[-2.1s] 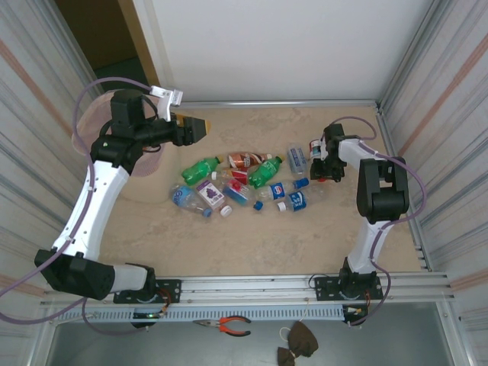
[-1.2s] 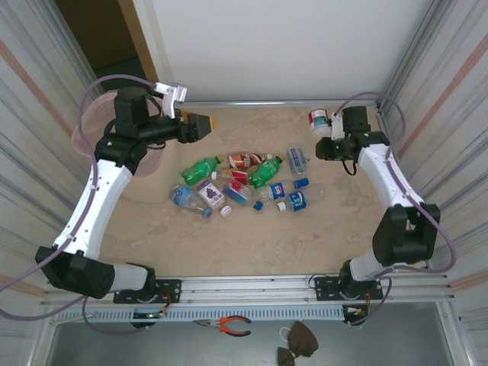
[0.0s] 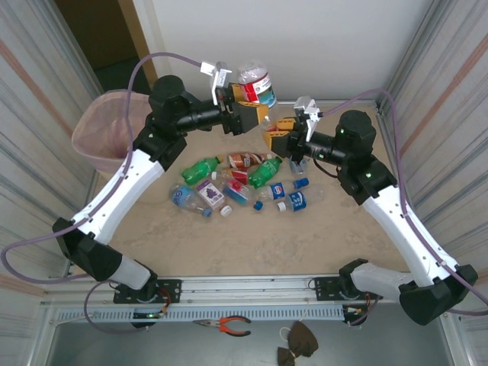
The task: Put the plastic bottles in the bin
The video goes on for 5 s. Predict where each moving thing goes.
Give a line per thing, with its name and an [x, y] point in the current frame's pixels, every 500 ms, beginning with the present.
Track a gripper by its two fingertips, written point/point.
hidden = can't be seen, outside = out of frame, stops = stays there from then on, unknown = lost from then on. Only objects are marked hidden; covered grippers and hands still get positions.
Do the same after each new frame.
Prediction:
clear bottle with red label and red cap: [259, 95] [258, 96] [258, 97] [222, 92] [158, 93] [109, 113] [113, 131] [125, 147] [129, 149] stops
robot's left gripper: [259, 94]/[267, 110] [268, 97]/[273, 109] [268, 97]/[273, 107] [246, 93]/[254, 102] [147, 94]/[162, 93] [101, 118]/[120, 114] [105, 138]/[121, 134] [123, 162]/[139, 156] [121, 161]/[144, 152] [111, 135]/[136, 125] [125, 119]/[144, 112]
robot's right gripper: [266, 133]/[271, 126] [264, 135]/[269, 128] [263, 135]/[270, 126] [269, 141]/[281, 124] [271, 141]/[284, 125] [270, 140]/[283, 125] [271, 140]/[283, 125] [275, 138]/[287, 123] [275, 139]/[287, 124] [278, 139]/[290, 125] [283, 130]/[299, 123]

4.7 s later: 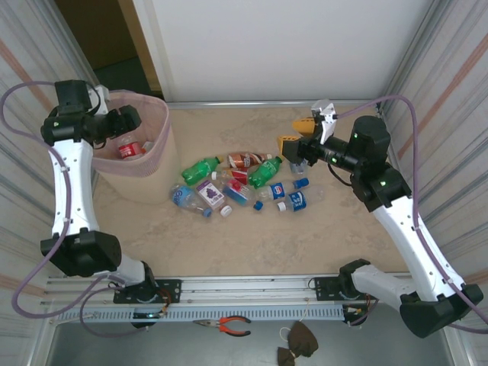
clear bottle with pale label and blue cap: [297, 162] [297, 162] [297, 162] [297, 162] [297, 162] [298, 162] [298, 148] [297, 125] [282, 119] [275, 117] [274, 115]
robot's left gripper: [114, 129]/[136, 119] [142, 113]/[160, 109] [187, 121]/[204, 120] [197, 124]/[214, 123] [196, 124]/[213, 123] [198, 125]/[214, 123] [199, 128]/[215, 126] [205, 117]/[219, 118] [232, 110]/[247, 115] [256, 114]/[277, 120] [264, 112]/[283, 117]
robot's right gripper: [280, 137]/[293, 125] [288, 135]/[304, 133] [297, 151]/[313, 152] [296, 163]/[314, 163] [291, 169]/[308, 166] [293, 171]/[307, 169] [294, 168]/[307, 166] [293, 135]/[306, 134] [276, 134]/[287, 127] [271, 131]/[282, 123] [270, 129]/[282, 122]

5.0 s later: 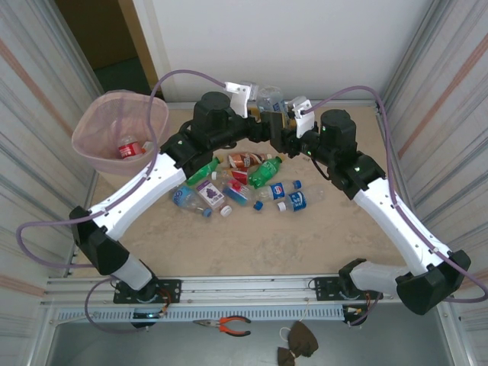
clear bottle with red label and red cap: [129, 148] [129, 148] [129, 148] [129, 148] [127, 149] [125, 152] [118, 153] hidden hidden [120, 156] [120, 156]
clear bottle with pale label and blue cap: [274, 115] [274, 114] [253, 103] [187, 88] [146, 95] [140, 118] [135, 136] [134, 140] [135, 142] stops
robot's left gripper: [264, 112]/[283, 117] [269, 112]/[283, 115] [260, 106]/[274, 109] [184, 82]/[199, 80] [113, 102]/[124, 91] [128, 140]/[134, 124] [132, 137]/[137, 119] [134, 148]/[139, 126] [132, 146]/[136, 119] [125, 136]/[127, 107] [119, 124]/[128, 98]
robot's right gripper: [270, 129]/[282, 122] [269, 129]/[282, 121] [270, 132]/[291, 117] [279, 130]/[301, 115] [277, 130]/[299, 115] [275, 131]/[297, 117] [279, 132]/[302, 119] [281, 132]/[305, 118] [281, 132]/[305, 119] [282, 136]/[306, 123] [287, 151]/[309, 148]

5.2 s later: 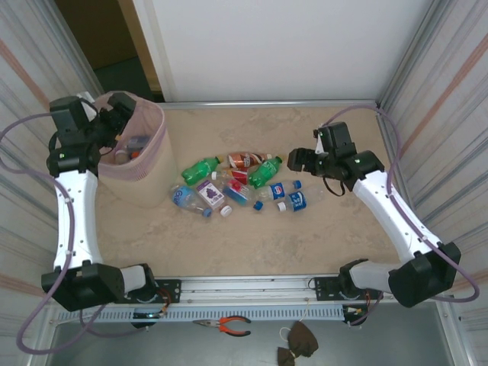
clear bottle with blue label and white cap: [302, 199] [302, 199] [302, 199] [304, 202] [305, 202] [306, 202] [307, 201] [307, 181] [296, 158] [281, 156] [279, 158]
robot's left gripper: [121, 124]/[133, 102] [141, 136]/[152, 121] [142, 140]/[153, 127] [142, 140]/[154, 127] [143, 141]/[154, 127] [143, 140]/[154, 126] [144, 140]/[154, 126] [150, 135]/[160, 123] [196, 121]/[205, 124] [249, 128]/[251, 154] [283, 143]/[280, 173]
robot's right gripper: [292, 161]/[315, 165] [294, 190]/[308, 210] [289, 193]/[298, 214] [291, 198]/[299, 217] [295, 196]/[306, 213] [296, 201]/[306, 216] [298, 198]/[306, 211] [296, 174]/[308, 183] [281, 163]/[294, 159] [268, 173]/[276, 157] [263, 180]/[269, 161]

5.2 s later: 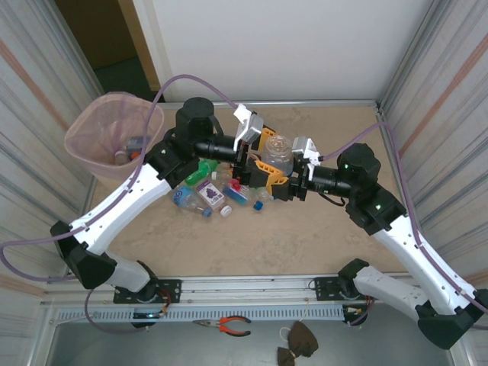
clear bottle with blue label and white cap: [278, 159] [278, 159] [278, 159] [274, 155] [210, 118] [181, 117] [152, 115] [134, 113] [135, 113] [137, 121] [139, 129]
robot's left gripper: [285, 149]/[281, 175] [289, 152]/[284, 176] [289, 153]/[286, 173] [284, 148]/[282, 168] [215, 106]/[224, 121] [127, 94]/[143, 96] [132, 103]/[146, 105] [138, 111]/[152, 113] [138, 108]/[152, 110] [139, 119]/[158, 120] [134, 111]/[154, 113]
robot's right gripper: [264, 179]/[270, 160] [264, 177]/[271, 159] [264, 177]/[271, 159] [266, 181]/[278, 154] [271, 180]/[284, 152] stops

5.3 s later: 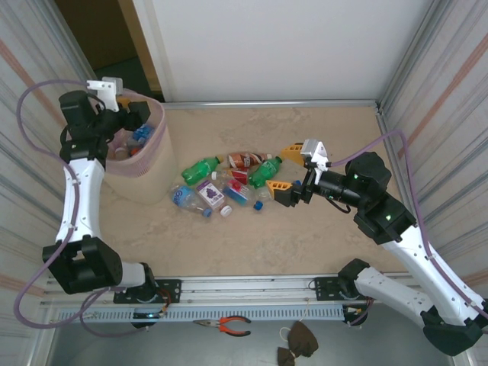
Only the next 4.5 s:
clear bottle with blue label and white cap: [140, 134] [136, 142] stops
Pepsi bottle with blue cap: [277, 191] [277, 191] [277, 191] [277, 191] [277, 191] [277, 191] [277, 191] [277, 192] [283, 186] [287, 192]
robot's left gripper: [132, 101]/[148, 103] [137, 110]/[146, 110] [139, 121]/[149, 121] [135, 118]/[146, 117] [134, 116]/[145, 116] [137, 117]/[149, 117] [138, 117]/[150, 117] [140, 117]/[151, 117] [153, 113]/[164, 115] [153, 113]/[164, 114]
robot's right gripper: [268, 181]/[282, 153] [267, 180]/[281, 153] [266, 159]/[287, 146] [285, 164]/[301, 181] [290, 180]/[298, 201] [281, 177]/[287, 197] [279, 182]/[284, 200] [282, 186]/[285, 200] [293, 174]/[296, 188] [296, 182]/[299, 194]

